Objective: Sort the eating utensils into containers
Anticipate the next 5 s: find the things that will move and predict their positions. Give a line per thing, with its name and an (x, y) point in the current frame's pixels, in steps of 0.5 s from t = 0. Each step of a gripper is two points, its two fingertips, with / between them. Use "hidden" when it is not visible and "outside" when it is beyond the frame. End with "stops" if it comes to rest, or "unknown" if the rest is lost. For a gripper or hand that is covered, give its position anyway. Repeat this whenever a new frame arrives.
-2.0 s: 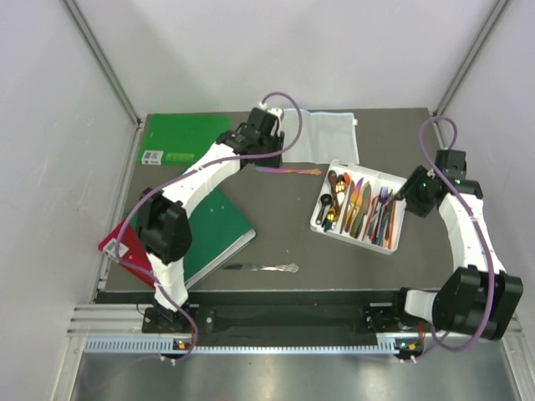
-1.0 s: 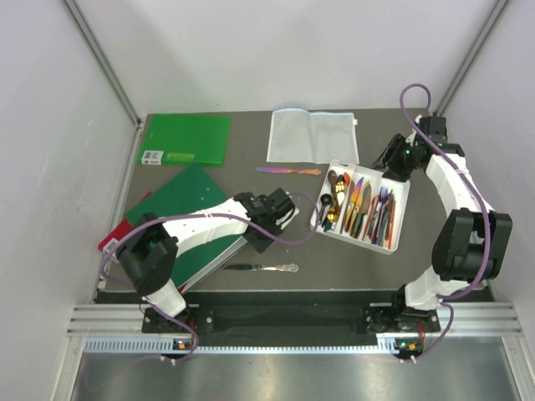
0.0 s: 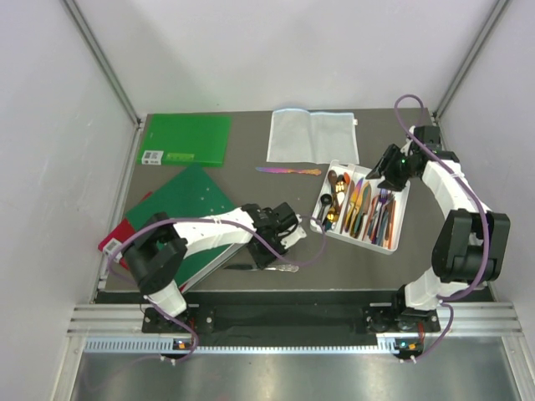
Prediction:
silver knife: (261, 267) (260, 268) (262, 268) (270, 267) (273, 244) (275, 226) (288, 206) (314, 188) (336, 197) (349, 209) (351, 212)
robot's left gripper: (258, 261)/(263, 269) (262, 265)/(266, 272) (266, 268)/(267, 269) (274, 264)/(275, 265) (281, 231)/(282, 232) (278, 222)/(279, 223) (289, 197)/(290, 197) (316, 181)/(317, 181) (341, 192)/(341, 193) (355, 190)/(355, 190) (341, 190)/(341, 190)
robot's right gripper: (367, 177)/(378, 185) (367, 179)/(378, 186) (367, 179)/(377, 186) (368, 179)/(378, 186) (368, 179)/(379, 187) (369, 179)/(379, 187) (369, 179)/(379, 187) (370, 180)/(380, 187) (372, 190)/(383, 198) (374, 207)/(385, 214) (363, 206)/(374, 214)

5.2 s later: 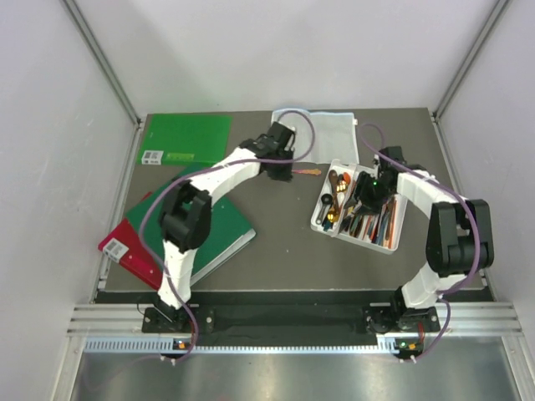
robot's left gripper: (291, 181)/(291, 181) (287, 175)/(287, 175) (284, 179)/(284, 179) (282, 181)/(282, 181) (282, 180)/(282, 180) (276, 178)/(276, 178) (252, 172)/(252, 172) (236, 179)/(237, 178) (231, 190)/(232, 190) (229, 197)/(230, 197) (229, 199)/(230, 199)
robot's right gripper: (346, 207)/(356, 213) (348, 204)/(357, 209) (351, 212)/(356, 215) (353, 213)/(354, 214) (354, 201)/(355, 202) (350, 200)/(358, 203) (355, 161)/(368, 164) (316, 143)/(328, 142) (284, 154)/(298, 146) (287, 170)/(301, 158) (287, 184)/(300, 171)

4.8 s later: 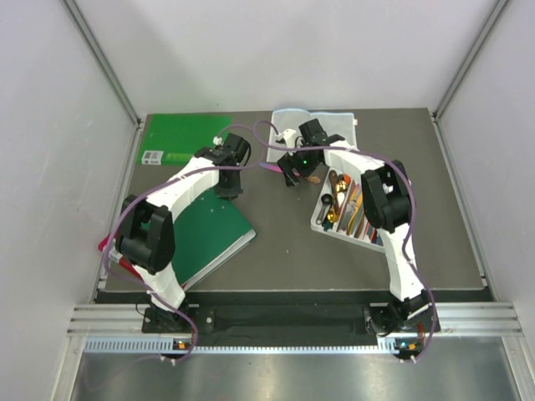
iridescent rainbow knife: (289, 172) (289, 174) (283, 186) (282, 189) (282, 189) (281, 189) (280, 190) (280, 190) (280, 190) (281, 194) (281, 197)
robot's left gripper: (229, 199)/(230, 199) (229, 199)/(230, 199) (230, 193)/(231, 193) (230, 193)/(231, 193) (228, 193)/(229, 192) (194, 183)/(194, 183) (156, 171)/(157, 171) (157, 175)/(158, 174) (160, 176)/(161, 175) (164, 178)/(165, 177) (169, 180)/(170, 179)
robot's right gripper: (287, 185)/(301, 171) (291, 182)/(297, 175) (291, 193)/(291, 193) (285, 200)/(292, 194) (279, 192)/(286, 186) (281, 193)/(284, 189) (281, 192)/(281, 192) (282, 197)/(285, 194) (285, 195)/(285, 195) (285, 198)/(286, 198) (286, 202)/(286, 202)

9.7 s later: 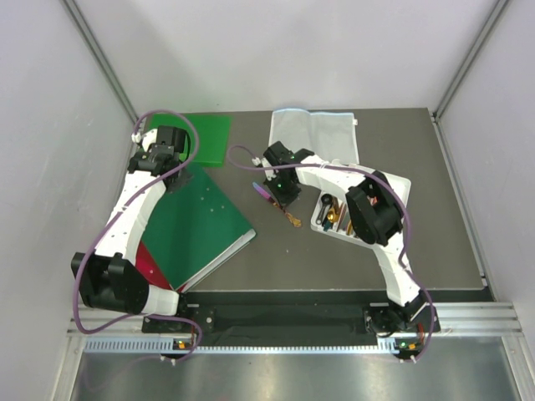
robot's left gripper: (178, 185)/(179, 185) (179, 185)/(180, 185) (180, 187)/(181, 186) (182, 188)/(182, 187) (185, 193)/(186, 193) (187, 193)/(188, 192) (188, 196)/(188, 195) stops
robot's right gripper: (282, 208)/(283, 207) (282, 209)/(287, 206) (284, 215)/(289, 211) (287, 213)/(288, 213) (286, 213)/(286, 213) (280, 212)/(287, 208) (271, 211)/(278, 206) (274, 206)/(274, 205) (273, 210)/(278, 206) (276, 208)/(277, 207) (280, 206)/(280, 206)

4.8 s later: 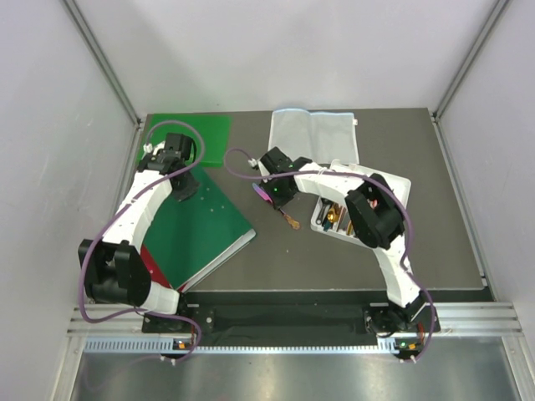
robot's left gripper: (189, 196)/(190, 196) (190, 197)/(190, 197) (191, 197)/(192, 197) (192, 197)/(193, 197) (193, 200)/(193, 199) (194, 200)/(194, 200) (194, 199)/(195, 199) (195, 199)/(195, 199) (197, 204)/(197, 204) (197, 208)/(197, 208) (194, 211)/(194, 211)
robot's right gripper: (278, 206)/(278, 206) (286, 207)/(286, 207) (288, 215)/(294, 211) (285, 212)/(291, 208) (285, 223)/(293, 218) (290, 220)/(290, 220) (286, 228)/(294, 222) (280, 215)/(288, 210) (271, 218)/(280, 214) (264, 217)/(274, 213) (269, 225)/(279, 222)

